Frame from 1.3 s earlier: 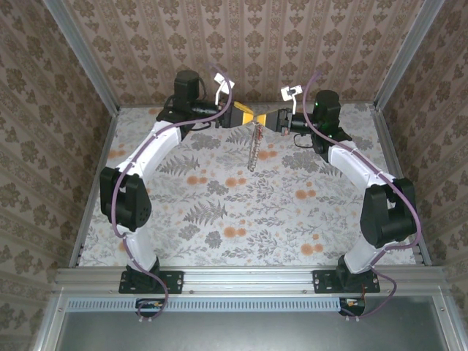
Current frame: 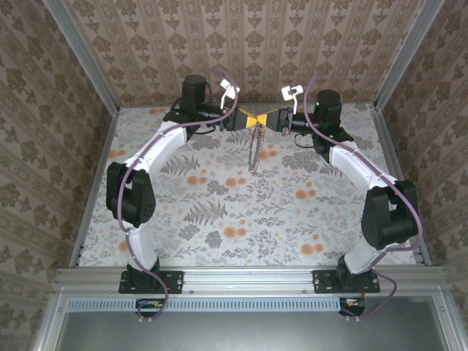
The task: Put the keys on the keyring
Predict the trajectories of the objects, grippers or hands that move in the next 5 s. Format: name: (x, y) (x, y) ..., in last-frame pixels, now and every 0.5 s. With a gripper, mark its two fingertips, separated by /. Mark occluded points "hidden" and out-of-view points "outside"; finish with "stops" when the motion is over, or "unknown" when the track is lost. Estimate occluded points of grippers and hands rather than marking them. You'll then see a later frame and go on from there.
large metal keyring with small rings: (256, 146) (259, 142) (262, 137) (265, 133) (261, 130) (262, 129) (260, 128) (257, 128) stops
key with red tag: (260, 131) (263, 128) (266, 125) (268, 122) (268, 117) (267, 115) (266, 114) (263, 115) stops
robot's left gripper: (256, 121)/(256, 122) (259, 121)/(259, 121) (261, 119)/(261, 119) (264, 112)/(264, 112) (264, 108)/(264, 108) (263, 105)/(263, 105) (261, 105)/(261, 105) (260, 104)/(260, 104) (259, 100)/(259, 100) stops
robot's right gripper: (258, 117)/(258, 117) (260, 117)/(260, 117) (262, 115)/(262, 115) (275, 109)/(278, 106) (275, 112)/(277, 111) (266, 116)/(268, 114) (263, 118)/(263, 118) (258, 122)/(258, 122) (274, 118)/(276, 117) (274, 99)/(275, 100) (265, 96)/(266, 98)

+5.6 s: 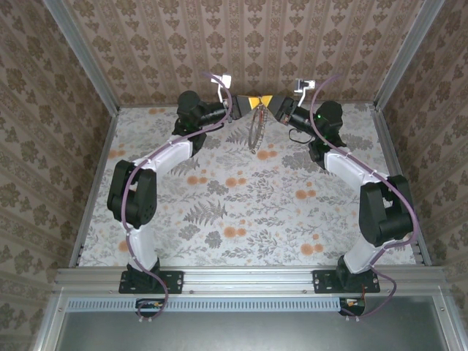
key with red tag: (261, 113) (260, 113) (259, 114) (259, 117) (260, 119) stops
robot's left gripper: (258, 101)/(258, 101) (258, 101)/(258, 101) (256, 100)/(256, 100) (238, 89)/(239, 90) (248, 96)/(247, 99) (253, 108)/(253, 110) (253, 106)/(253, 108) (253, 103)/(253, 106) (257, 108)/(257, 109) (258, 109)/(258, 110) (257, 112)/(257, 112)
robot's right gripper: (262, 98)/(262, 100) (261, 99)/(261, 100) (260, 101)/(260, 101) (262, 96)/(262, 96) (260, 105)/(260, 105) stops

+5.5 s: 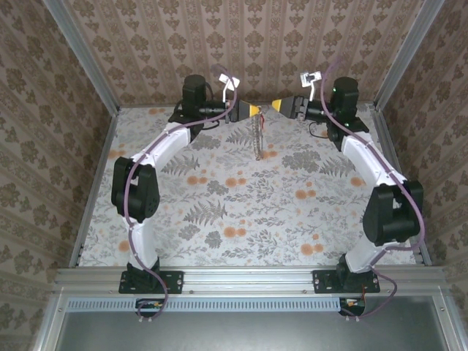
large metal keyring with small rings: (259, 133) (255, 129) (255, 123) (255, 122) (252, 124) (246, 122) (245, 122) (249, 124) stops
key with red tag: (262, 121) (259, 115) (258, 110) (257, 110) (256, 111) (253, 113) (252, 114) (255, 114) (258, 115) (257, 114) (254, 112)
robot's left gripper: (258, 110)/(258, 110) (255, 102)/(255, 102) (254, 100)/(254, 100) (254, 100)/(254, 100) (253, 100)/(253, 100) (253, 99)/(253, 99) (256, 100)/(256, 100) (259, 102)/(259, 102) (258, 104)/(258, 104) (253, 102)/(253, 102) (250, 101)/(250, 101)
robot's right gripper: (272, 104)/(275, 103) (268, 109)/(272, 111) (255, 118)/(261, 118) (256, 115)/(262, 115) (254, 113)/(256, 113) (253, 116)/(253, 116) (248, 119)/(249, 119) (263, 122)/(276, 120) (298, 108)/(316, 117) (279, 103)/(286, 110) (261, 96)/(262, 99)

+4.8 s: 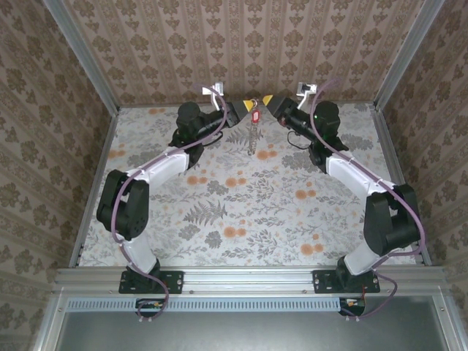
robot's left gripper: (252, 104)/(252, 104) (250, 101)/(250, 101) (250, 100)/(250, 100) (250, 100)/(250, 100) (250, 100)/(250, 100) (246, 102)/(248, 101) (236, 92)/(239, 92) (244, 103)/(245, 104) (249, 108)/(250, 109) stops
robot's right gripper: (265, 98)/(268, 102) (258, 97)/(260, 99) (254, 94)/(255, 97) (252, 96)/(253, 98) (252, 99)/(253, 100) (256, 99)/(256, 99) (259, 102)/(259, 102) (257, 109)/(257, 109) stops

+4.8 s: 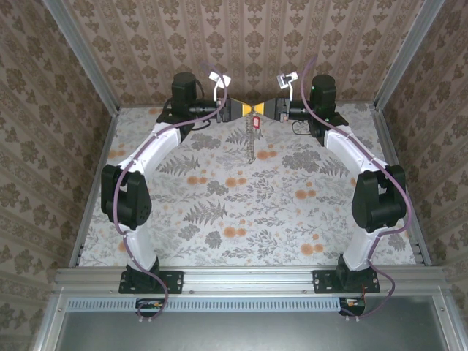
large metal keyring with small rings: (251, 136) (248, 135) (247, 134) (250, 126) (260, 132) (257, 131) (257, 128) (255, 128) (254, 128) (256, 129) (260, 129)
key with red tag: (256, 121) (255, 121) (255, 121) (258, 117) (265, 118) (266, 117) (265, 116) (263, 116) (262, 115) (265, 115) (267, 114)
robot's left gripper: (250, 109)/(251, 110) (253, 111)/(254, 113) (254, 111)/(254, 111) (256, 106)/(256, 106) (262, 109)/(262, 109) (261, 107)/(261, 107) stops
robot's right gripper: (255, 108)/(255, 108) (254, 109)/(254, 109) (255, 108)/(255, 108) (269, 111)/(272, 112) (267, 113)/(270, 112) (266, 118)/(272, 118) (262, 122)/(268, 122) (263, 120)/(266, 120) (263, 121)/(263, 121) (263, 124)/(269, 123) (260, 123)/(269, 121)

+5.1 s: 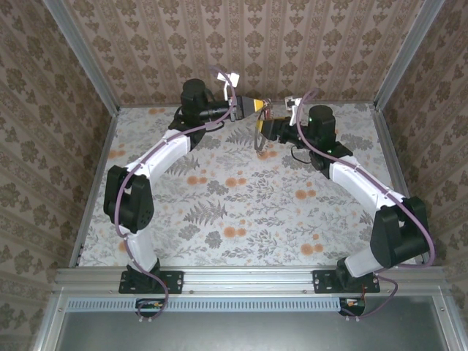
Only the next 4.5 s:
large metal keyring with small rings: (263, 129) (260, 129) (257, 127) (253, 125) (248, 124) (256, 131) (256, 126) stops
key with red tag: (267, 114) (268, 113) (267, 114) (261, 117) (258, 118) (265, 116) (262, 112) stops
robot's right gripper: (260, 123)/(268, 121) (262, 120)/(266, 119) (263, 123)/(264, 123) (254, 130)/(255, 130) (249, 129)/(250, 129) (256, 134)/(264, 131) (273, 107)/(277, 108) (268, 98)/(268, 98) (259, 106)/(259, 106) (274, 98)/(275, 98)

